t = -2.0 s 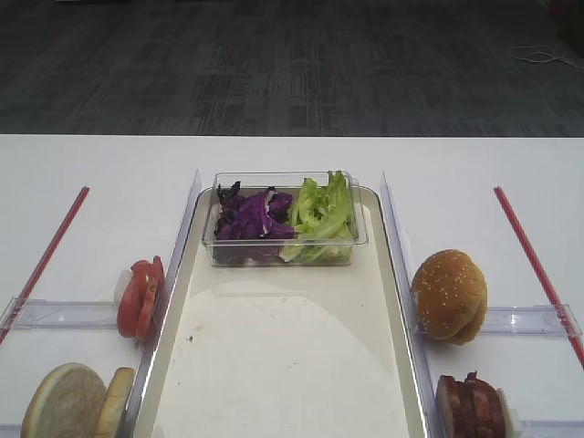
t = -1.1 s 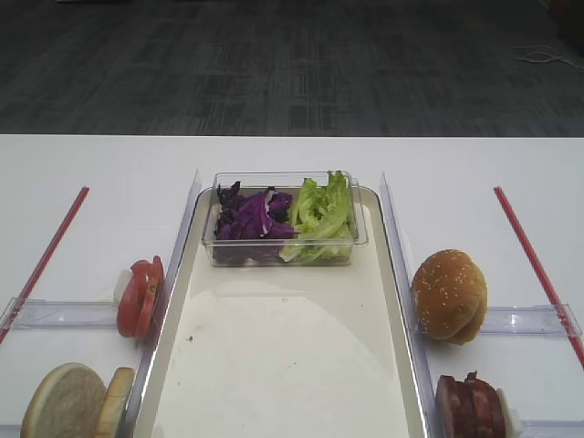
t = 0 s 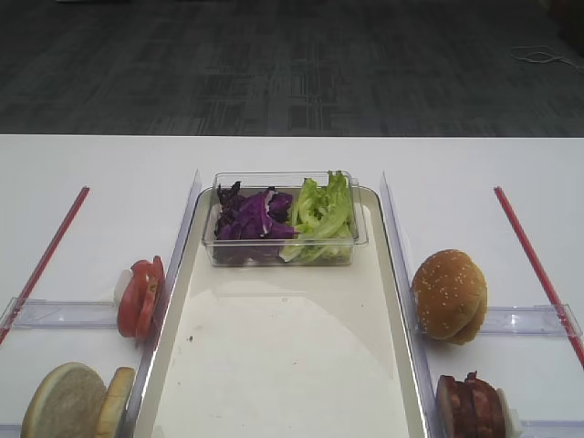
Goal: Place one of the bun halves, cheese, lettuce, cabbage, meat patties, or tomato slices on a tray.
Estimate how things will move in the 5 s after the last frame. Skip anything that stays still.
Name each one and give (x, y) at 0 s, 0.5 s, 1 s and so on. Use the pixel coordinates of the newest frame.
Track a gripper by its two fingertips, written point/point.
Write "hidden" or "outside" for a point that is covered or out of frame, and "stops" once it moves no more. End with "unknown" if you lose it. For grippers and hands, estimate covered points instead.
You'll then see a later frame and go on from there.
pale bun half: (112, 413) (112, 413) (112, 413) (112, 413) (112, 413) (110, 414) (107, 415) (103, 416) (101, 416) (107, 404) (121, 376)
robot's left gripper: outside outside outside/(26, 366) (74, 376)/(124, 379) (89, 399)/(137, 399) (83, 411)/(131, 411) (90, 412)/(124, 412) (91, 412)/(110, 412) (90, 411)/(110, 412) (86, 413)/(106, 414) (107, 354)/(127, 355)

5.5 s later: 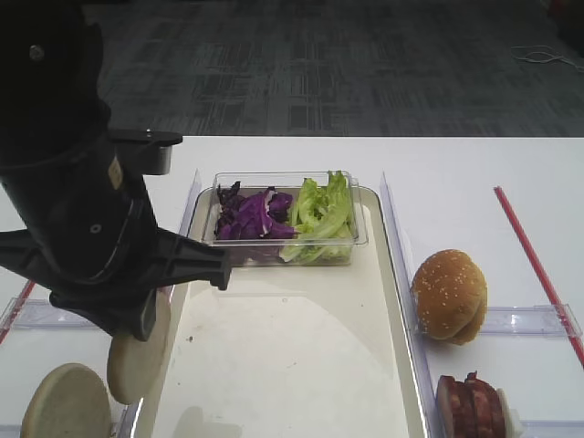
pale bun half: (139, 348) (187, 317) (234, 311) (272, 308) (280, 311) (292, 316) (302, 328) (294, 344) (292, 352) (296, 358) (306, 369)
robot's left gripper: (125, 329)/(144, 330) (171, 301)/(189, 302) (213, 289)/(229, 287) (258, 291)/(273, 289) (266, 304)/(280, 301) (283, 307)/(296, 303) (286, 313)/(299, 309) (283, 333)/(295, 329) (272, 344)/(283, 339) (277, 352)/(288, 347) (265, 364)/(297, 351)

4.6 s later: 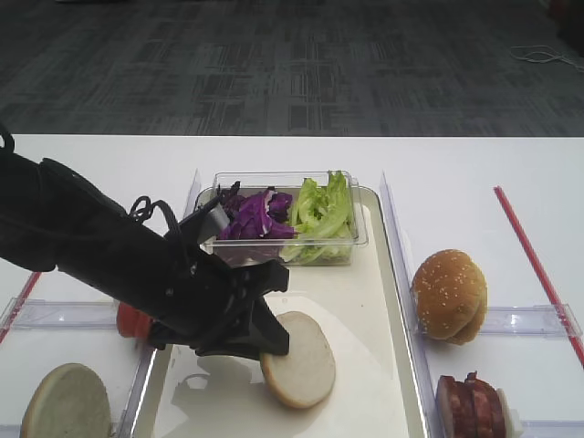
pale bun half: (297, 360) (309, 373) (316, 381) stops
robot's left gripper: (275, 353)/(289, 347) (264, 364)/(298, 351) (264, 372)/(298, 360) (253, 371)/(289, 364) (225, 356)/(263, 355) (198, 307)/(236, 311) (172, 266)/(209, 274) (124, 238)/(161, 249) (39, 215)/(79, 218) outside/(38, 210) outside/(15, 236)

